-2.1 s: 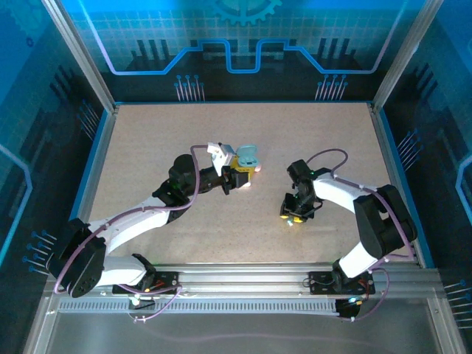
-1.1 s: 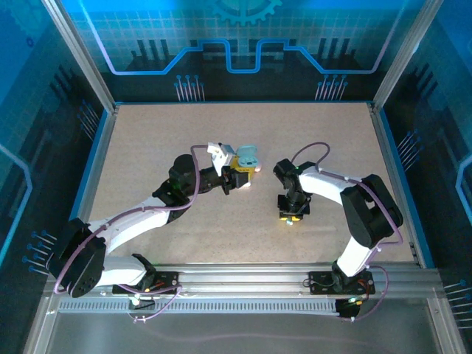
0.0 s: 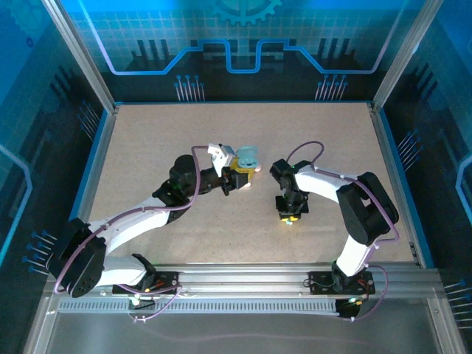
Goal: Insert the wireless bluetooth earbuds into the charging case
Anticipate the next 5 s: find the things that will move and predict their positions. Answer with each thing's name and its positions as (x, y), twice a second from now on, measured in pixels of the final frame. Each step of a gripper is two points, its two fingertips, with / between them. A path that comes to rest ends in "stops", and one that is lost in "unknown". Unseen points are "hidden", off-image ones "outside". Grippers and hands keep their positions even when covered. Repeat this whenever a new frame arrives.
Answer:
teal charging case: (247, 157) (234, 154) (233, 157) (239, 162) (229, 157) (220, 151) stops
teal earbud: (289, 222) (271, 194) (258, 186) (253, 200) (250, 202) (247, 203) (246, 204) hidden hidden (250, 208) (247, 210)
robot's left gripper: (248, 162)/(253, 169) (226, 155)/(232, 161) (233, 161)/(238, 167) (246, 167)/(251, 174) (229, 155)/(236, 161) (219, 153)/(227, 158) stops
robot's right gripper: (286, 219)/(290, 219) (265, 185)/(268, 187) (259, 166)/(260, 169) (261, 161)/(263, 164) (263, 191)/(269, 194) (239, 192)/(248, 192) (239, 200)/(247, 198) (246, 212)/(252, 211) (247, 207)/(255, 205) (245, 205)/(254, 204) (242, 207)/(249, 206)

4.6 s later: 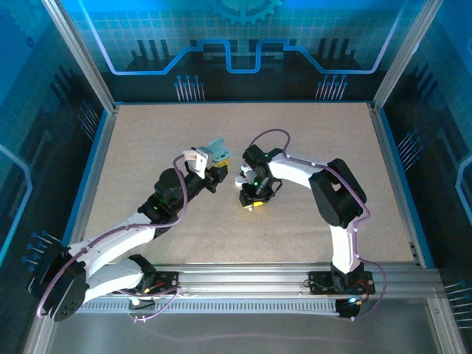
teal charging case: (218, 150) (218, 151) (216, 151) (212, 150) (211, 150) (215, 152) (220, 154) (228, 157) (247, 159) (261, 158) (266, 157)
teal earbud: (250, 208) (246, 210) (245, 211) (244, 211) (244, 212) (254, 193) (264, 174) (272, 158) (272, 153) (271, 156) (268, 159)
robot's left gripper: (218, 154)/(227, 159) (219, 155)/(227, 160) (217, 154)/(226, 160) (212, 153)/(221, 158) (211, 153)/(220, 158) (211, 154)/(220, 159) (212, 155)/(221, 160) (228, 160)/(235, 167) (249, 162)/(255, 170) (261, 159)/(268, 167) (269, 159)/(275, 167)
robot's right gripper: (245, 206)/(253, 205) (241, 208)/(248, 207) (243, 206)/(250, 204) (237, 207)/(246, 204) (240, 211)/(247, 209) (241, 211)/(245, 210) (257, 180)/(260, 181) (271, 151)/(272, 154) (272, 145)/(272, 148) (272, 150)/(272, 153) (268, 155)/(269, 156)

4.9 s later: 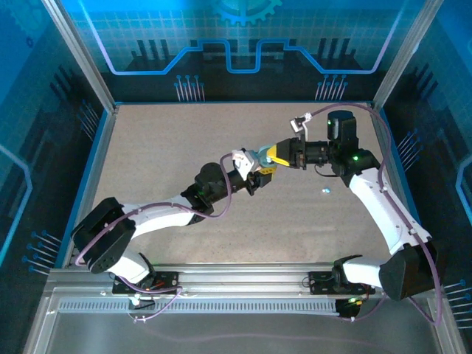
robot's right gripper: (268, 153)/(269, 155) (269, 155)/(270, 156) (266, 157)/(268, 158) (263, 159)/(266, 159) (263, 157)/(266, 158) (264, 157)/(268, 157) (265, 158)/(271, 158) (266, 159)/(272, 159) (265, 160)/(269, 160) (269, 159)/(275, 160) (286, 154)/(293, 154)

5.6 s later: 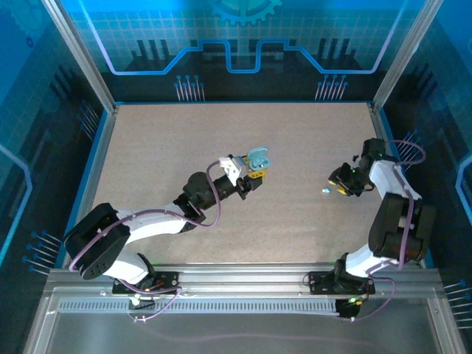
teal earbud: (326, 190) (323, 192) (319, 194) (314, 198) (313, 199) (312, 199) (312, 199) (311, 198) (311, 198) (305, 196) (299, 195)
robot's right gripper: (331, 182)/(338, 188) (322, 177)/(329, 181) (321, 185)/(327, 188) (304, 193)/(310, 195) (307, 189)/(315, 192) (304, 192)/(312, 194) (298, 197)/(305, 198) (310, 188)/(318, 192) (307, 194)/(314, 199) (301, 194)/(308, 198) (297, 189)/(305, 192)

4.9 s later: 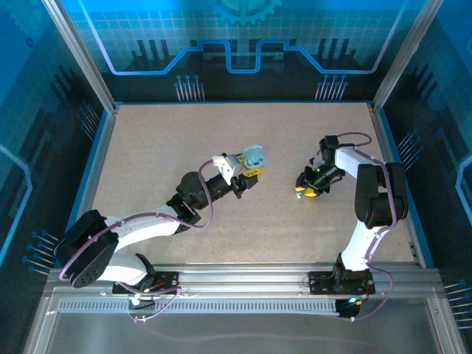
teal earbud: (299, 195) (299, 195) (299, 195) (299, 195) (297, 183) (282, 163) (267, 163) (264, 165) stops
robot's left gripper: (253, 158)/(260, 166) (253, 158)/(260, 166) (253, 158)/(260, 166) (253, 158)/(260, 166) (253, 158)/(259, 166) (251, 158)/(258, 166) (256, 162)/(262, 171) (259, 164)/(264, 173) stops
robot's right gripper: (297, 189)/(305, 193) (295, 190)/(302, 193) (295, 190)/(301, 192) (296, 192)/(302, 193) (296, 187)/(299, 188) (283, 150)/(286, 151) (264, 158)/(266, 159) stops

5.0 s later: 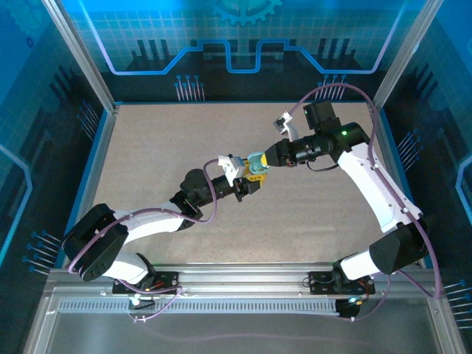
teal charging case: (257, 163) (257, 163) (258, 163) (261, 165) (261, 166) (261, 166) (260, 166) (264, 169) (265, 183) (255, 199) (254, 199)
robot's left gripper: (260, 165)/(265, 174) (259, 164)/(264, 173) (260, 164)/(265, 173) (263, 165)/(267, 174) (262, 164)/(267, 173) (262, 163)/(267, 172) (262, 162)/(267, 171) (256, 157)/(266, 173) (244, 153)/(257, 169) (240, 152)/(255, 168) (235, 150)/(252, 166)
robot's right gripper: (262, 162)/(265, 162) (261, 161)/(265, 161) (272, 150)/(279, 150) (265, 142)/(273, 145) (262, 160)/(270, 163) (260, 163)/(266, 167) (261, 164)/(264, 167) (268, 162)/(270, 165) (266, 186)/(269, 189) (252, 195)/(256, 198) (258, 188)/(271, 193)

